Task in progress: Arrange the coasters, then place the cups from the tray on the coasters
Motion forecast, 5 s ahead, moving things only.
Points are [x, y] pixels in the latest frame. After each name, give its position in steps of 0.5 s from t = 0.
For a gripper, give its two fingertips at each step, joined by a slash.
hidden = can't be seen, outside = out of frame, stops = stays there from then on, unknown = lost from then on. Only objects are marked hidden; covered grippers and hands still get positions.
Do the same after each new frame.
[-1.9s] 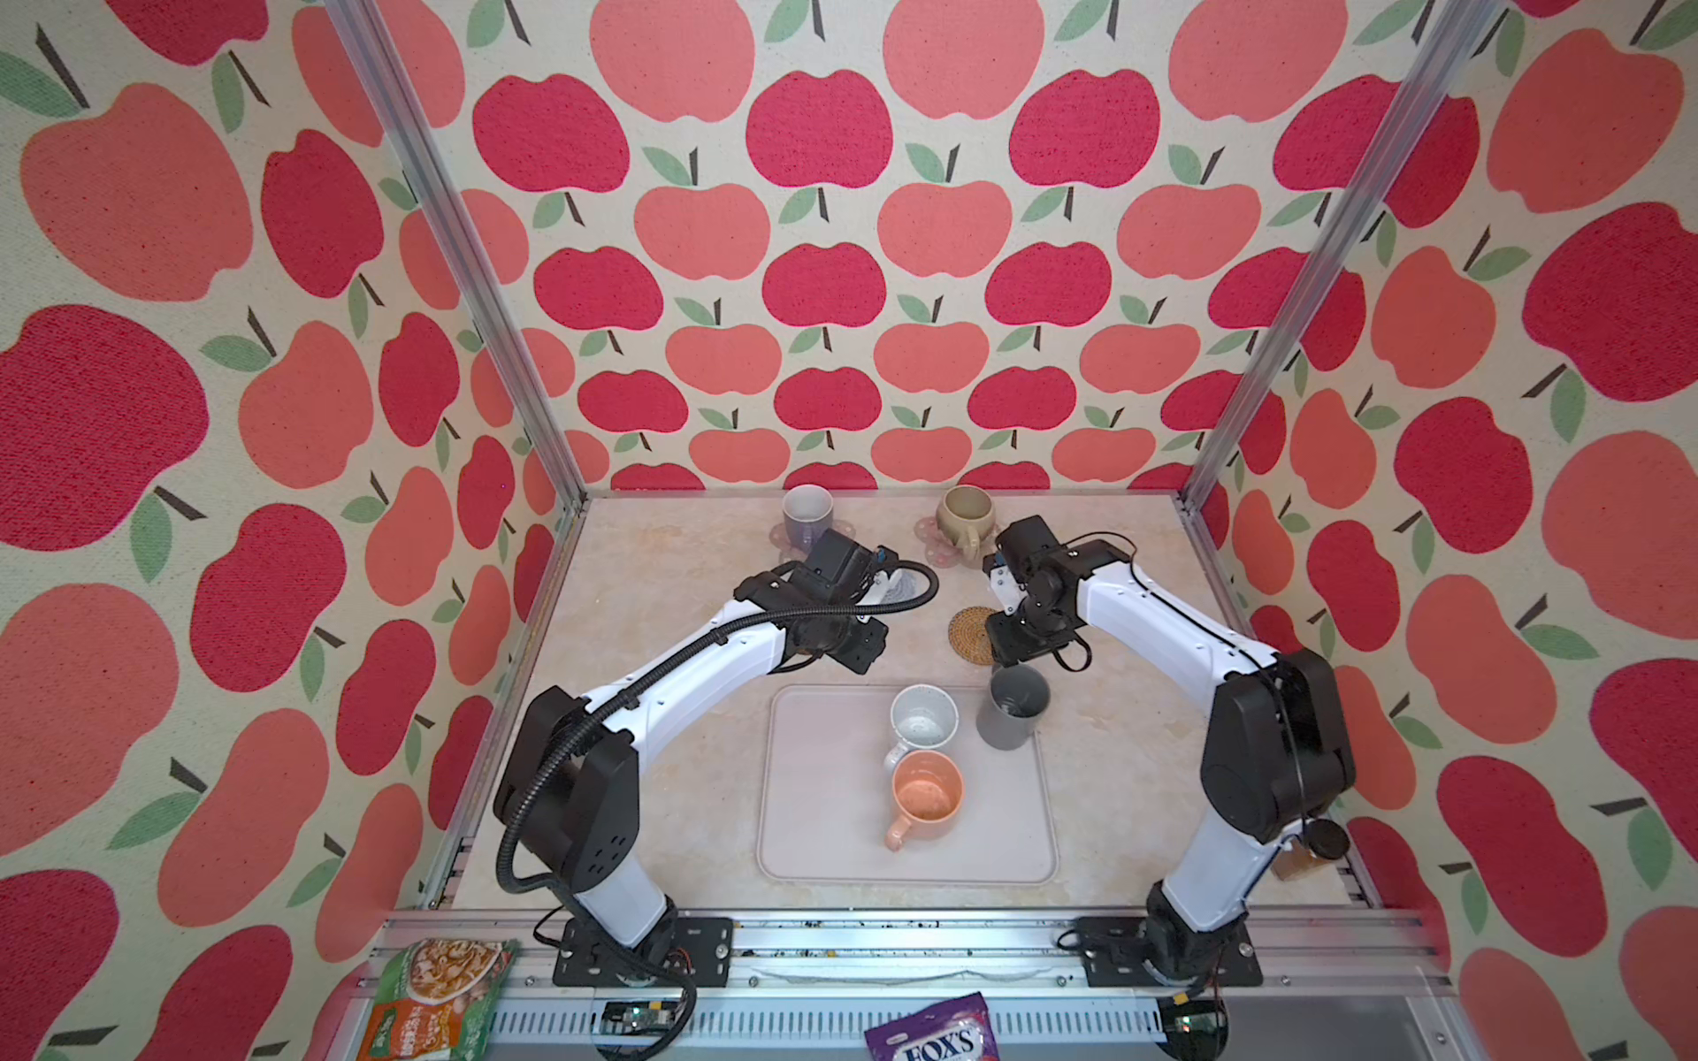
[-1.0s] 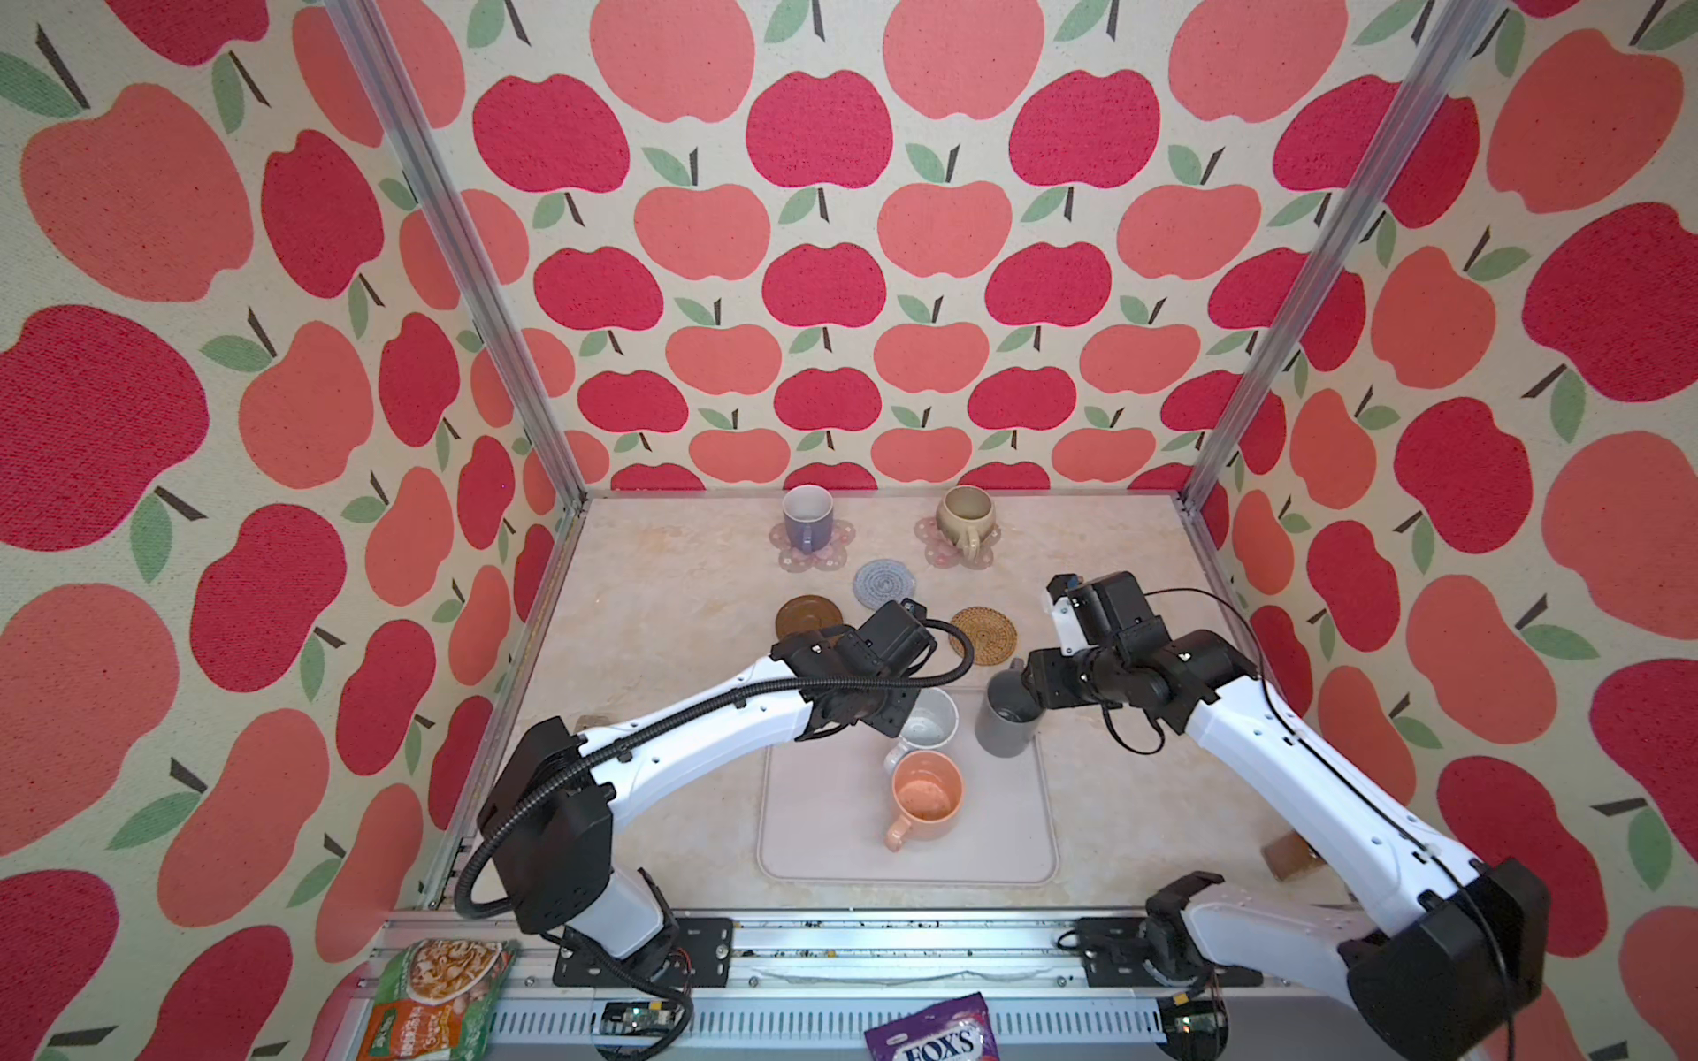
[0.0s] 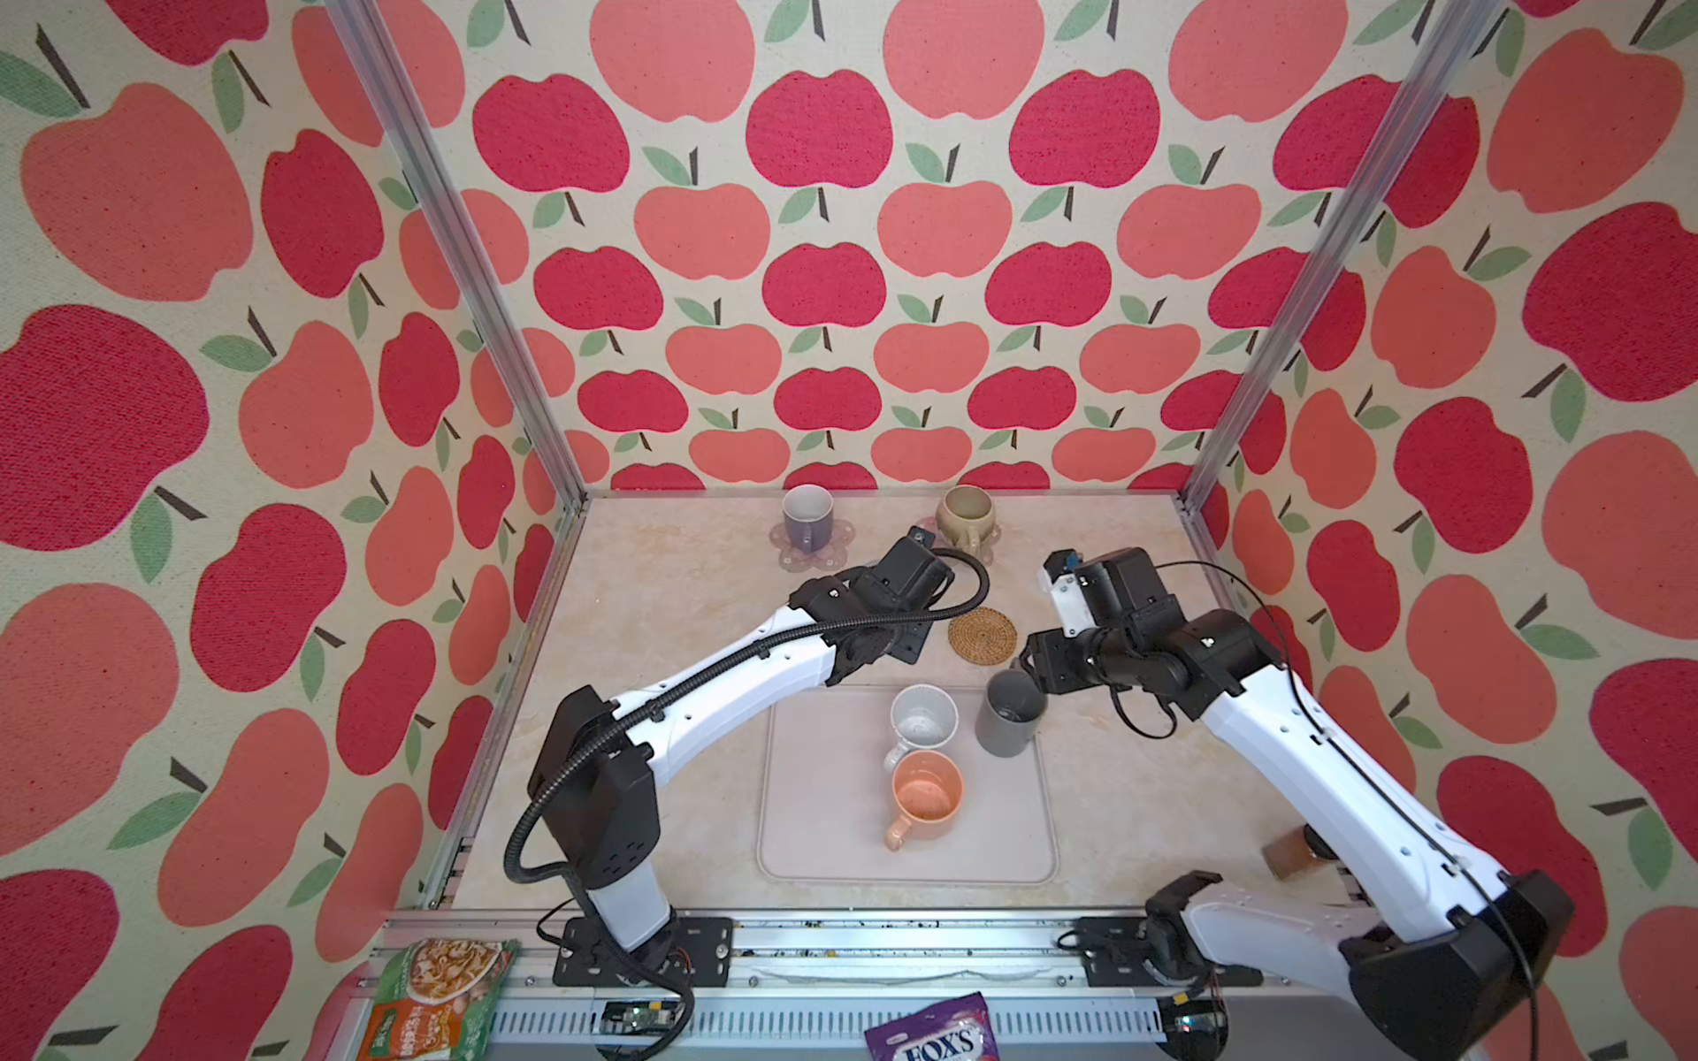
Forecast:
dark gray mug: [1011, 706] [1011, 706] [1011, 706] [1011, 706] [1011, 706] [1011, 706] [1011, 706] [1011, 707] [1011, 714] [1014, 732] [1016, 753]
left gripper: [910, 660]/[926, 629] [900, 660]/[916, 629] [890, 660]/[906, 629] [887, 659]/[903, 629] [889, 657]/[905, 628] [885, 654]/[899, 625] [877, 653]/[891, 624] [873, 656]/[889, 626] [873, 658]/[889, 629] [875, 663]/[891, 634] [891, 668]/[910, 637]
right gripper: [1040, 690]/[1024, 658] [1044, 686]/[1029, 653] [1049, 683]/[1033, 649] [1050, 683]/[1034, 648] [1048, 684]/[1032, 650] [1041, 682]/[1025, 648] [1021, 673]/[1006, 641] [1000, 660]/[987, 629] [1000, 674]/[984, 645] [1027, 692]/[1016, 660] [1051, 732]/[1040, 703]

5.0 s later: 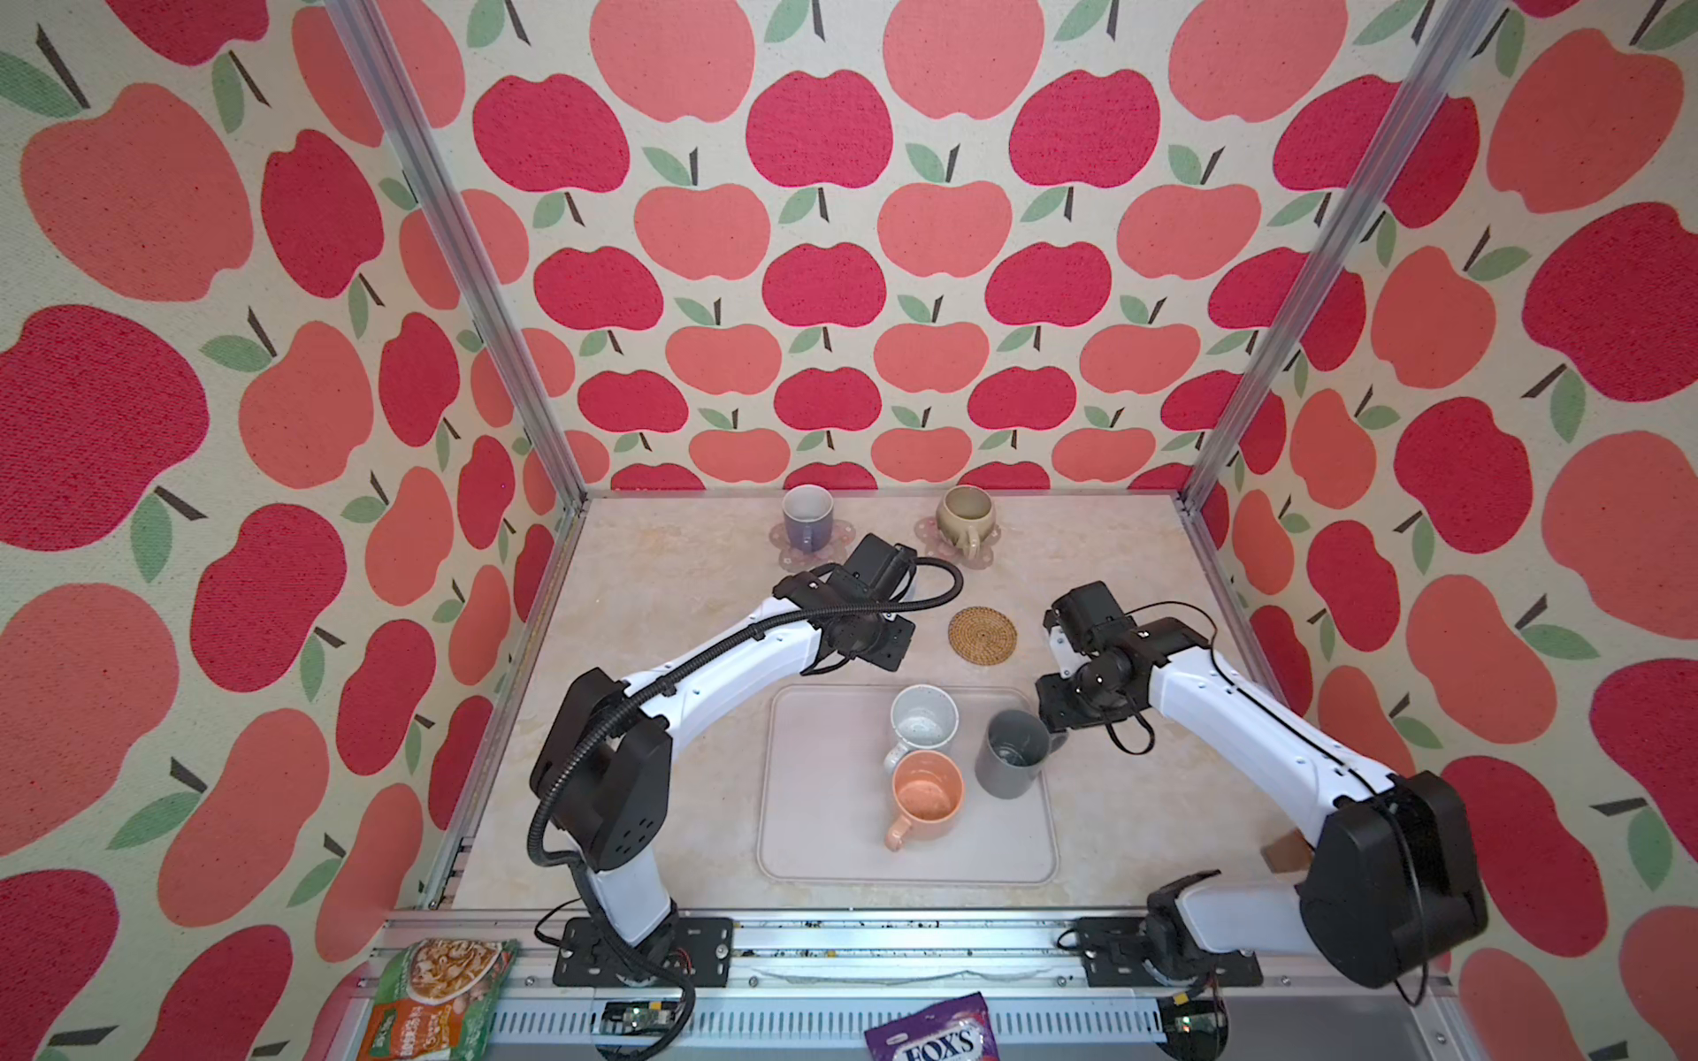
dark gray mug: [1016, 753] [1014, 764] [1014, 767] [1014, 767] [1006, 762] [999, 755] [1013, 745] [1014, 679] [1003, 626] [999, 622] [995, 614]
left gripper: [891, 668]/[910, 637] [900, 673]/[918, 641] [899, 674]/[918, 643] [887, 678]/[905, 646] [881, 682]/[899, 650] [877, 687]/[896, 655] [865, 692]/[884, 660] [836, 666]/[852, 634] [804, 642]/[817, 613] [793, 634]/[806, 605] [791, 636]/[805, 607]
right gripper: [1051, 732]/[1040, 703] [1055, 766]/[1044, 734] [1064, 793]/[1053, 761] [1066, 820]/[1053, 786] [1045, 817]/[1034, 789] [1026, 805]/[1020, 783] [1040, 796]/[1035, 775] [1024, 730]/[1022, 708] [1008, 669]/[1006, 647] [1004, 659]/[1002, 638] [998, 653]/[996, 632]

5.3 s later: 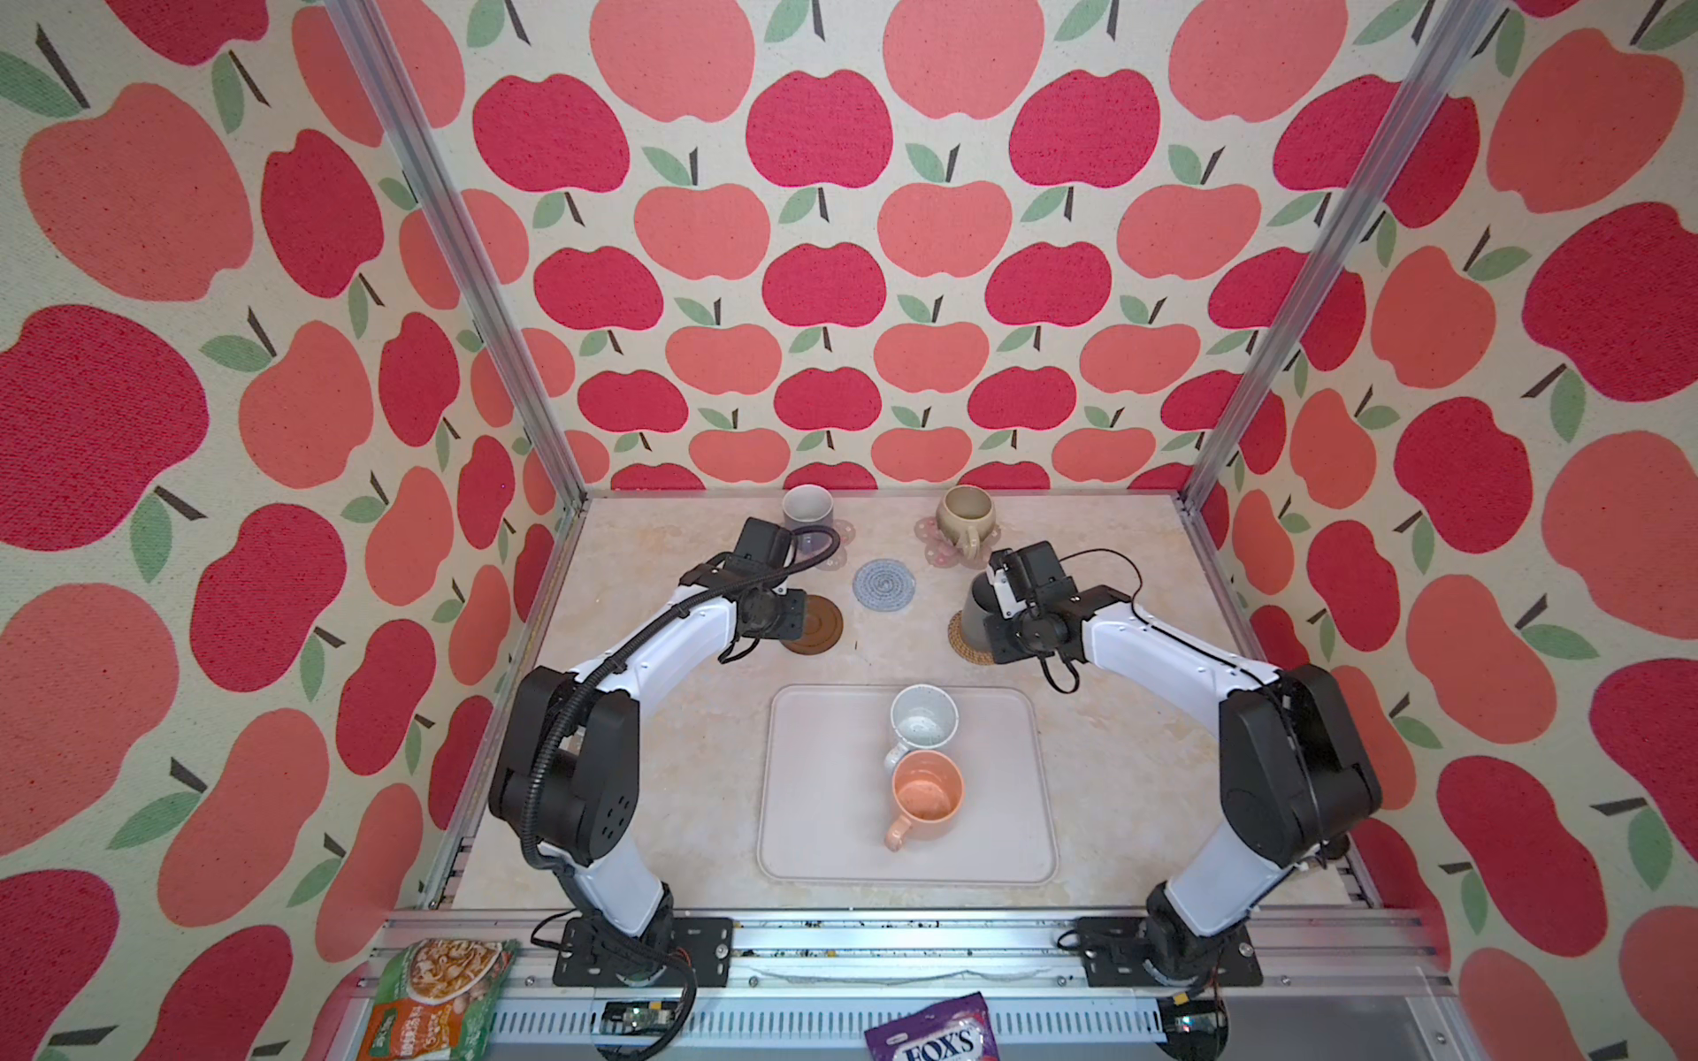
white mug: [921, 724] [921, 724] [921, 724] [921, 724] [921, 724] [921, 724] [921, 723] [922, 714] [906, 673] [886, 587] [889, 568]
left gripper: [791, 637]/[804, 607] [783, 637]/[796, 607] [780, 650]/[793, 621] [798, 692]/[812, 663] [831, 747]/[850, 720] [859, 775]/[879, 750] [881, 779]/[898, 757] [890, 764]/[903, 748] [877, 719]/[891, 703] [866, 627]/[879, 611] [872, 604]/[885, 588]
right gripper: [995, 650]/[992, 629] [1000, 653]/[995, 625] [1015, 662]/[1009, 629] [1033, 689]/[1025, 654] [1040, 703]/[1032, 668] [1045, 713]/[1037, 677] stops

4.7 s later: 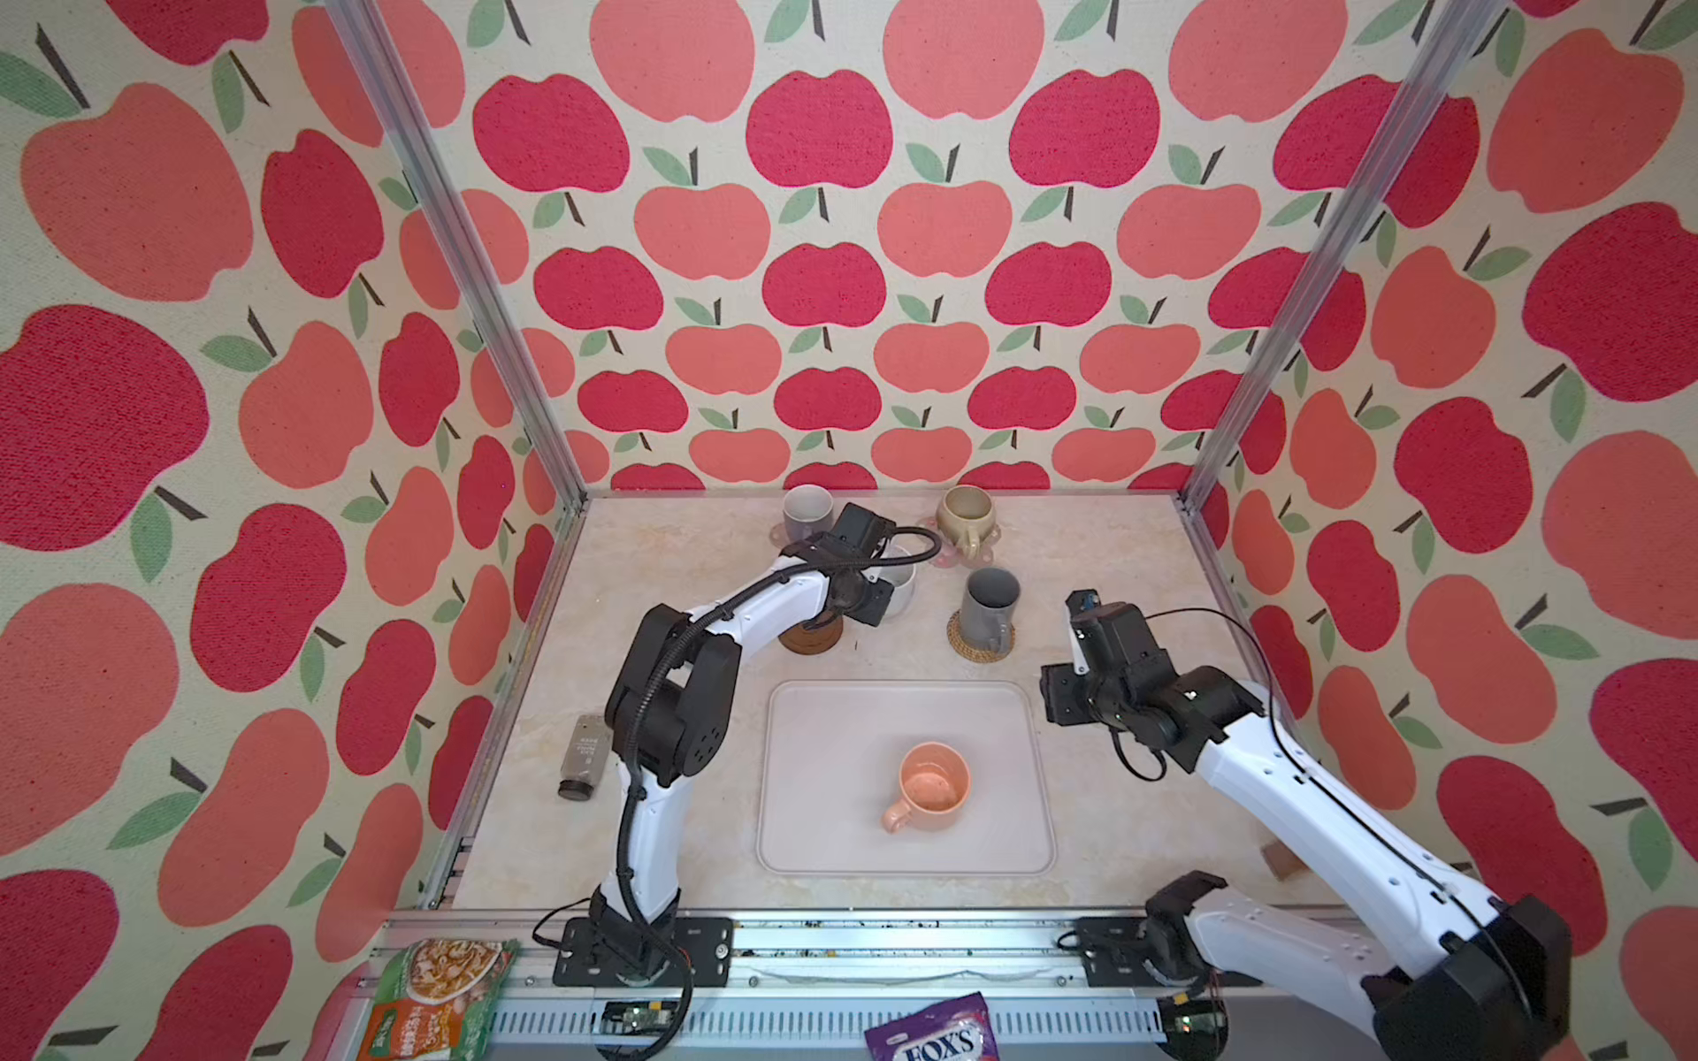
left gripper: [870, 618]/[883, 602] [873, 592]/[886, 576] [871, 594]/[885, 579] [871, 597]/[884, 581] [873, 600]/[889, 583] [876, 603]/[893, 585] [874, 625]/[893, 605] [855, 723]/[877, 698] [853, 815]/[878, 786] [876, 857]/[901, 830] [894, 833]/[910, 817]

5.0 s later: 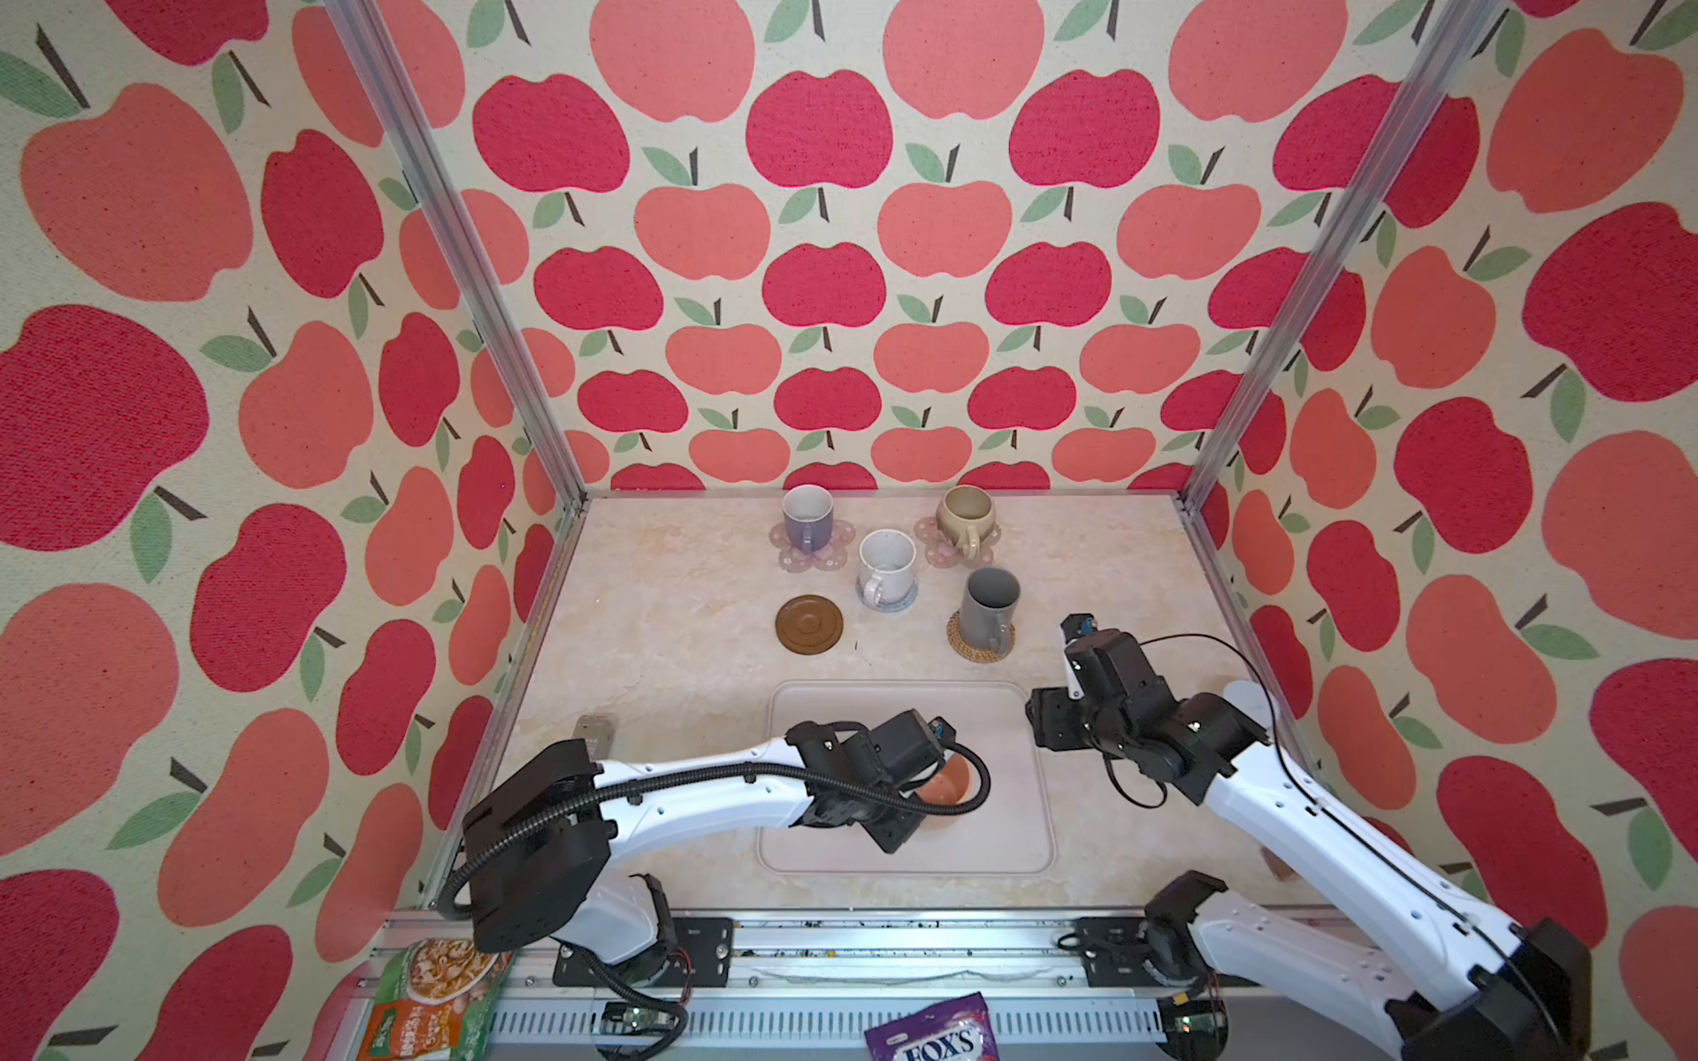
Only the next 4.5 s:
orange mug: [937, 782] [897, 731] [847, 658] [809, 598] stops
left gripper: [894, 833]/[910, 817] [862, 782]/[878, 766] [822, 698]/[838, 685] [793, 630]/[809, 619] [793, 636]/[810, 621] [781, 647]/[803, 627] [721, 660]/[746, 648] [661, 674]/[690, 668] [657, 663]/[690, 655] [653, 653]/[690, 642]
right gripper: [1040, 743]/[1027, 706] [1050, 730]/[1043, 693] [1074, 693]/[1071, 657] [1093, 662]/[1093, 627] [1090, 665]/[1090, 630] [1091, 672]/[1092, 638] [1096, 677]/[1099, 642] [1101, 682]/[1106, 647] [1093, 676]/[1101, 641] [1085, 671]/[1096, 634]

